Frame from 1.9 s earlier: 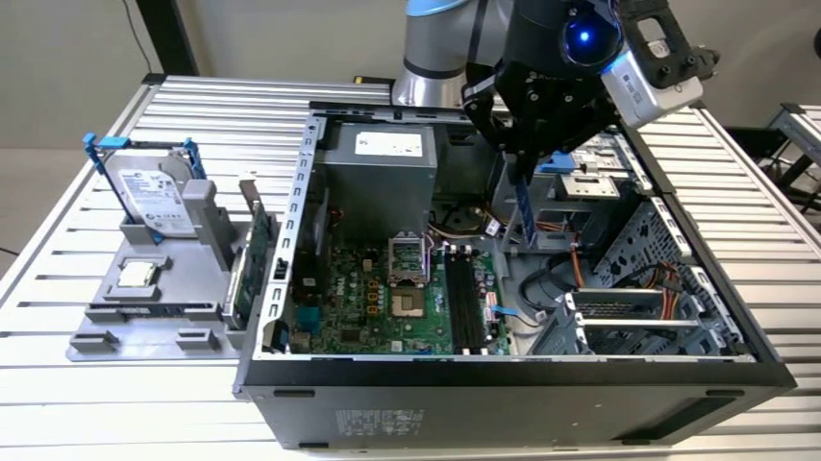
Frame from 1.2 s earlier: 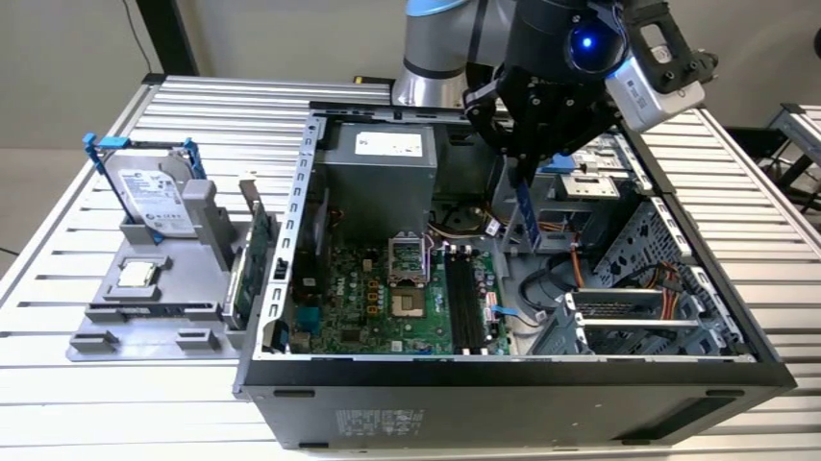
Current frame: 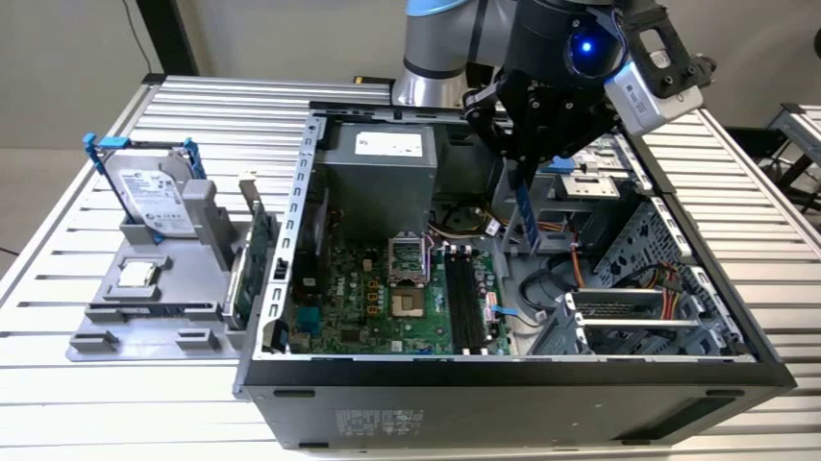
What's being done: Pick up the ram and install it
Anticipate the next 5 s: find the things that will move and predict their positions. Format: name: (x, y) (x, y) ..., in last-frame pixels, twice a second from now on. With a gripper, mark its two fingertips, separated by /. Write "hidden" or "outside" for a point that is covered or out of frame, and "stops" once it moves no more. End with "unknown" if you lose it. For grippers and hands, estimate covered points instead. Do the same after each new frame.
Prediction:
RAM stick: (522, 201) (520, 205) (520, 207) (519, 208) (518, 209) (518, 211) (517, 212) stops
gripper: (518, 183)/(518, 183) (517, 186)/(517, 186) (516, 188)/(516, 188) (516, 189)/(516, 189) (516, 190)/(516, 190) (515, 191)/(515, 191) (515, 193)/(515, 193) (514, 195)/(514, 195) stops

